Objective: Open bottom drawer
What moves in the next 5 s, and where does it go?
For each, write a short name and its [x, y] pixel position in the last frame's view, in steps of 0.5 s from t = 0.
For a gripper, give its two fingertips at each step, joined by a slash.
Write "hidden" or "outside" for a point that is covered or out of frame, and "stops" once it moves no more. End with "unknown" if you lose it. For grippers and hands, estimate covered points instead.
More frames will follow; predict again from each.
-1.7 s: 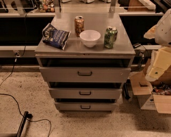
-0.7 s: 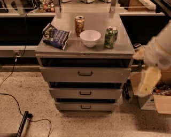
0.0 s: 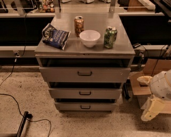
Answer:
robot gripper with yellow fingers: [138, 79]/[143, 119] [133, 89]/[139, 128] [128, 99]/[134, 136] [127, 97]/[133, 135] [118, 99]/[124, 134] [110, 101]/[114, 134] [107, 104]/[111, 136] [104, 106]/[107, 135] [103, 106]/[107, 134] [103, 106]/[107, 134] [105, 104]/[108, 131]

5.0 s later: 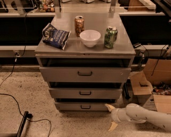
robot gripper with yellow fingers: [105, 104]/[108, 131] [105, 103]/[108, 128] [107, 101]/[109, 125] [110, 100]/[110, 122] [110, 100]/[109, 121] [107, 100]/[107, 121] [105, 100]/[105, 120] [103, 99]/[103, 119] [104, 99]/[103, 118] [103, 100]/[102, 115] [102, 102]/[102, 115]

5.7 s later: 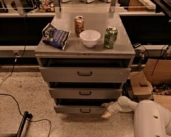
grey drawer with black handle: [85, 107] [85, 109] [85, 109] [85, 109] [85, 109] [85, 109] [85, 109] [85, 109] [85, 111] [85, 113] [85, 114]
robot gripper with yellow fingers: [102, 105]/[102, 116] [101, 115]/[103, 125] [100, 115]/[105, 130] [101, 108]/[106, 129] [101, 104]/[105, 127] [101, 102]/[104, 124] [101, 105]/[105, 126] [102, 109]/[104, 124] [103, 114]/[104, 123] [103, 120]/[104, 124] [103, 121]/[104, 126]

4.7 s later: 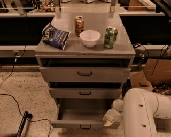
robot gripper with yellow fingers: [103, 121]/[104, 125] [103, 120]/[105, 128] [102, 114]/[107, 132] [103, 112]/[109, 134] [103, 109]/[109, 132] [103, 110]/[106, 124] [103, 112]/[104, 114] [103, 110]/[103, 112] [102, 109]/[103, 110] [101, 112]/[101, 114] [100, 115]/[100, 116]

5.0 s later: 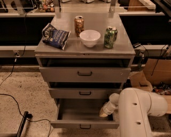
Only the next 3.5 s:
grey drawer with black handle: [85, 114] [85, 114] [85, 114] [85, 114] [85, 116] [85, 117] stops
robot gripper with yellow fingers: [100, 115]/[100, 116] [99, 116]/[100, 117] [99, 116]/[100, 117] [98, 118]/[99, 120] [98, 122]/[99, 123] [99, 125]/[100, 126] [100, 126]/[101, 128] [100, 123]/[101, 125]

